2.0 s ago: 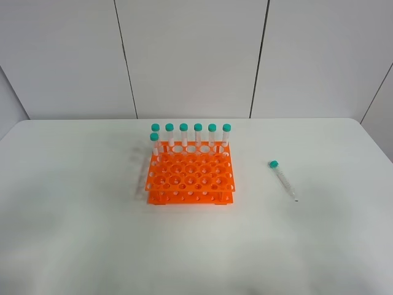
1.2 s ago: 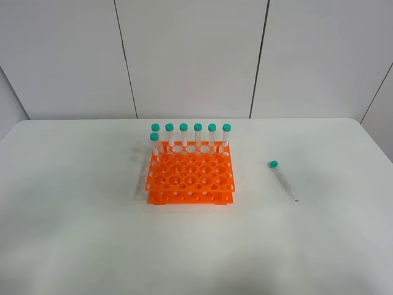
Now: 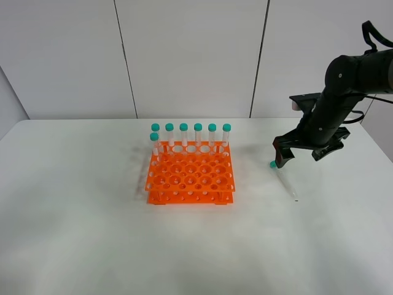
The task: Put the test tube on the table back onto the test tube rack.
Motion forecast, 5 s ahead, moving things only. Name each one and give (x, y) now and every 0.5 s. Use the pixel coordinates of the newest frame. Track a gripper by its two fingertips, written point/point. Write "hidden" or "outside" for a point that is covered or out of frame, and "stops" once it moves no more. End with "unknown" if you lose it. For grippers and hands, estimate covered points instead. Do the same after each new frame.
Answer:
clear test tube with teal cap: (284, 180) (284, 180) (284, 180) (284, 180) (291, 169) (308, 140) (313, 136) (272, 142) (216, 172) (206, 163) (206, 162)
left gripper: outside outside outside outside outside outside outside outside outside (66, 139)/(53, 146) (158, 118)/(138, 134)
right gripper: (279, 167)/(316, 160) (277, 178)/(313, 171) (274, 187)/(309, 180) (274, 191)/(305, 186) (285, 181)/(307, 177) (306, 154)/(318, 151) (313, 152)/(320, 152) (273, 160)/(293, 172) (223, 192)/(245, 210) (209, 182)/(231, 201) (209, 180)/(230, 200)

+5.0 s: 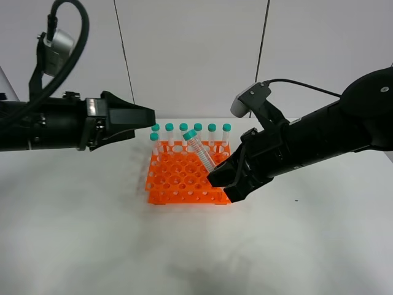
left gripper: (154, 117)/(134, 133) (198, 123)/(175, 136) (209, 127)/(185, 140) (206, 128)/(188, 139) (203, 130)/(190, 137) (200, 131)/(193, 136) stops
right gripper: (209, 180)/(230, 200) (208, 179)/(228, 197) (206, 179)/(228, 197) (205, 179)/(227, 196) (204, 179)/(226, 196) (203, 179)/(225, 195) (194, 183)/(228, 195) (206, 179)/(253, 192) (257, 162)/(307, 160) (308, 152)/(359, 143) (321, 158)/(373, 151)

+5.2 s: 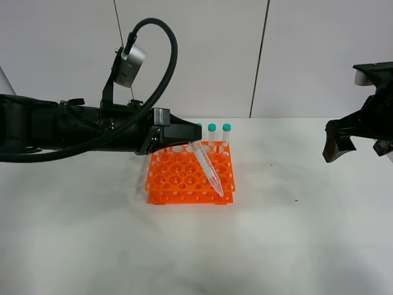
clear test tube with teal cap: (204, 163) (204, 163) (204, 163) (204, 163) (204, 162) (200, 156) (170, 134) (140, 111) (150, 111) (165, 116) (167, 122)
left gripper: (201, 132)/(194, 136) (201, 132)/(194, 136) (201, 132)/(194, 136) (201, 132)/(194, 136) (201, 132)/(194, 136) (196, 126)/(189, 130) (169, 107)/(162, 108) (142, 87)/(135, 87) (153, 99)/(150, 87) (171, 115)/(170, 93) (176, 119)/(172, 101)
right gripper: (327, 161)/(379, 154) (348, 198)/(387, 198) (364, 226)/(392, 230) outside outside outside outside outside outside outside outside

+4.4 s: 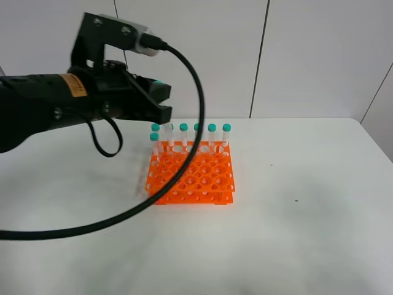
clear test tube with teal cap: (165, 114) (166, 121) (168, 127) (170, 134) (170, 140) (170, 147) (171, 151) stops
left gripper: (170, 114)/(170, 92) (175, 118)/(172, 99) (180, 123)/(174, 106) (184, 127)/(176, 113) (183, 134)/(176, 118) (184, 140)/(177, 125) (186, 144)/(178, 128) (186, 148)/(178, 132) (186, 148)/(177, 134) (185, 146)/(176, 133) (184, 140)/(175, 128)

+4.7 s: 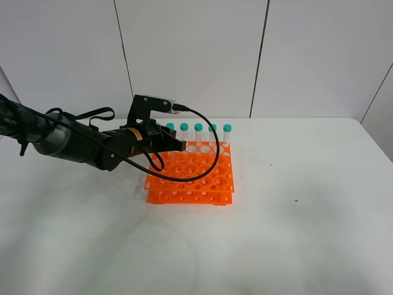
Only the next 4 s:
left gripper: (185, 146)/(176, 133) (183, 136)/(175, 124) (181, 127)/(175, 116) (179, 118)/(175, 107) (157, 140)/(135, 129) (139, 159)/(101, 147) outside outside outside

